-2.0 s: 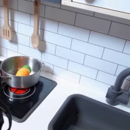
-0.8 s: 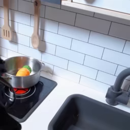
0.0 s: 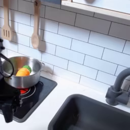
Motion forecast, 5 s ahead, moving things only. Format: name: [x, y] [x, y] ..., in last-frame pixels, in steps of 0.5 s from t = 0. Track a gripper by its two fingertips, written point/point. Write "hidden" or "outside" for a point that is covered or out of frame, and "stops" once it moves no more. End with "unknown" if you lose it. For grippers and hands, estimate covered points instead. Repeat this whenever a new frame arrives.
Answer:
black robot gripper: [0, 119]/[9, 122] [0, 103]/[15, 105] [0, 89]/[18, 89] [0, 76]/[13, 74] [0, 58]/[11, 55] outside outside outside outside [0, 103]/[4, 104] [1, 116]/[30, 117]

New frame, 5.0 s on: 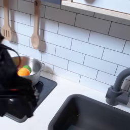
black robot gripper: [1, 116]/[30, 117] [31, 93]/[58, 92] [20, 70]/[47, 68] [3, 61]/[25, 59] outside outside outside outside outside outside outside

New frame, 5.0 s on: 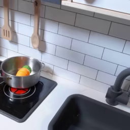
black robot gripper: outside [0, 5]/[2, 4] [0, 2]/[4, 2] outside outside outside outside outside [12, 31]/[16, 29] [7, 57]/[11, 56] [2, 84]/[6, 82]

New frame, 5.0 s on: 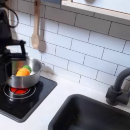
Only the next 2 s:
black robot gripper: [2, 84]/[6, 82] [0, 115]/[1, 115] [0, 114]/[0, 115] [0, 112]/[1, 116] [0, 112]/[1, 116]

